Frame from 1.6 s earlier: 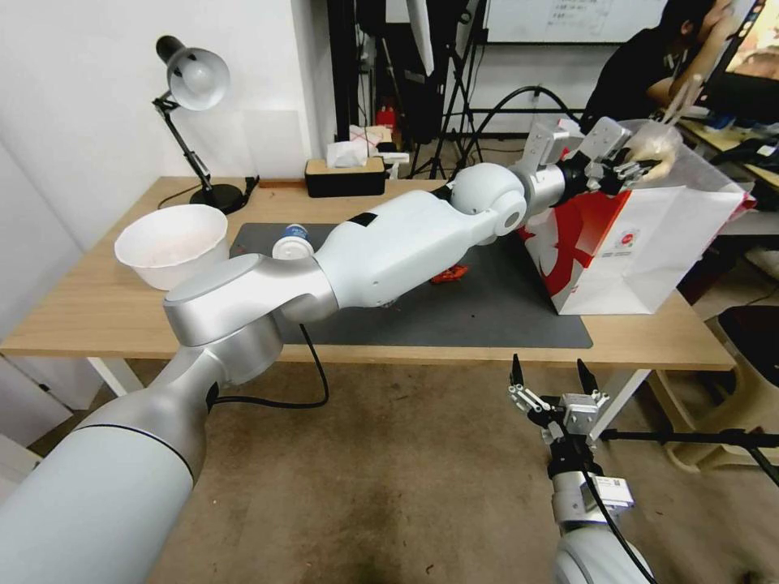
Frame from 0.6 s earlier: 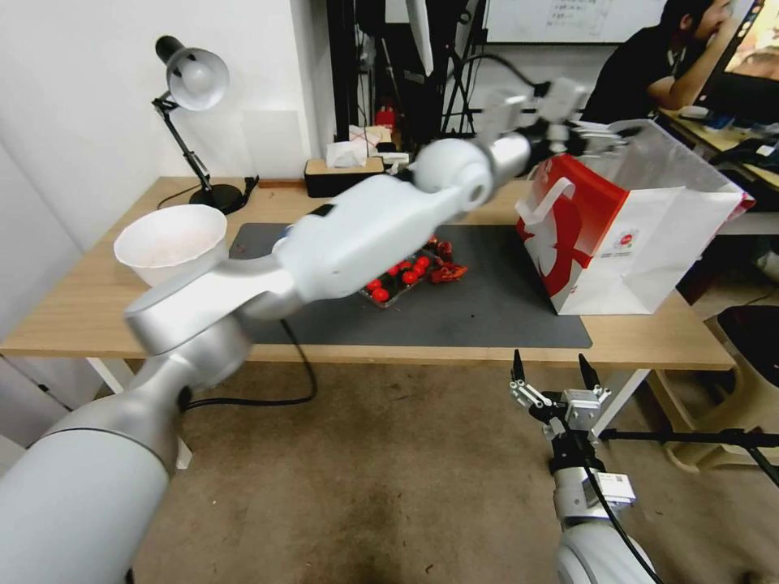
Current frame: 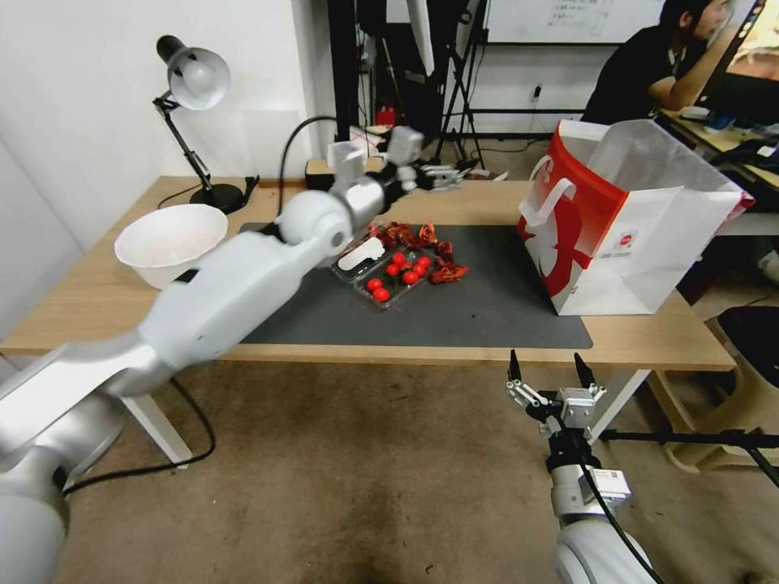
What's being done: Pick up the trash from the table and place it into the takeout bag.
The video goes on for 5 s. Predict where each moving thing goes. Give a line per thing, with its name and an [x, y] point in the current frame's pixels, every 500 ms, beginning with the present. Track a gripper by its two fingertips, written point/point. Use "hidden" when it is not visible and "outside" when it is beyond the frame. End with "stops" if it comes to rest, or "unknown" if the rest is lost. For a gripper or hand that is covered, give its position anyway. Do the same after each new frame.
robot's left gripper: [446, 135]/[491, 155] [343, 180]/[386, 198] [285, 196]/[331, 213] [249, 224]/[300, 241] [198, 290]/[256, 301] [188, 339]/[248, 346] [192, 346]/[250, 352] [199, 327]/[256, 335] [231, 291]/[285, 299] [259, 256]/[307, 263] [263, 246]/[309, 251]

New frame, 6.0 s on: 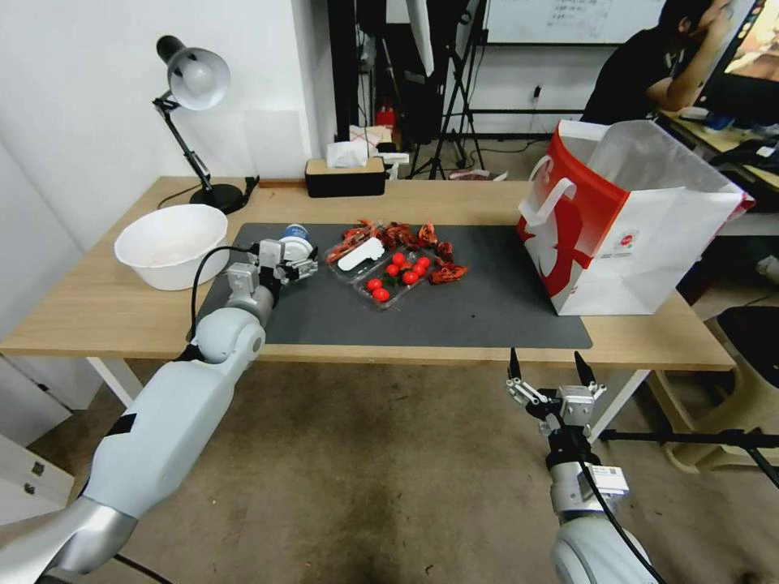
blue paper cup with white lid: [293, 248] [293, 248] [293, 248] [308, 236] [389, 186] [470, 137] [539, 122] [600, 131] [649, 139] hidden hidden
robot's left gripper: [274, 242]/[317, 247] [276, 243]/[319, 249] [281, 245]/[316, 250] [284, 241]/[313, 246] [330, 183]/[360, 192] [455, 122]/[488, 137] [591, 101]/[634, 119] [631, 122]/[675, 143] [619, 137]/[673, 163] [606, 112]/[672, 137] [533, 116]/[591, 135]

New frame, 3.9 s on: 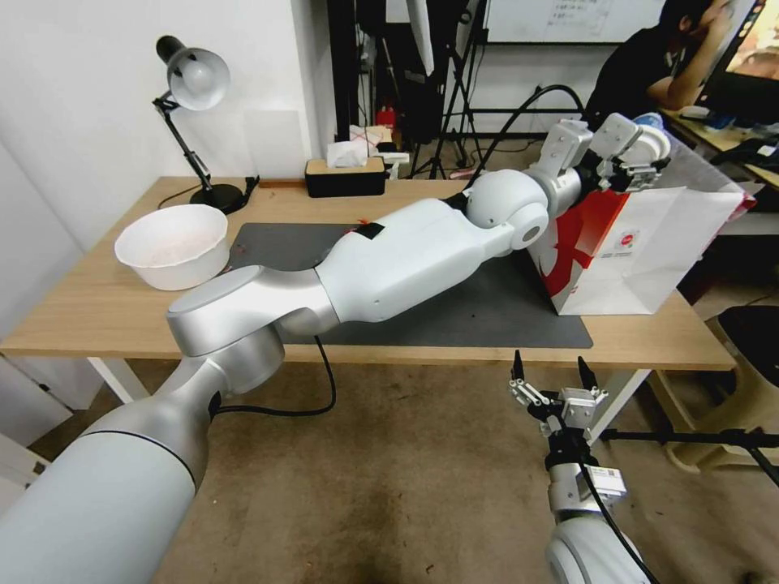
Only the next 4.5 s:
robot's left gripper: [624, 137]/[672, 161] [616, 123]/[682, 151] [553, 113]/[613, 133] [425, 140]/[473, 154] [322, 197]/[368, 209] [265, 239]/[315, 251] [229, 267]/[284, 276] [199, 317]/[256, 323] [193, 331]/[251, 337] [195, 341]/[252, 346]

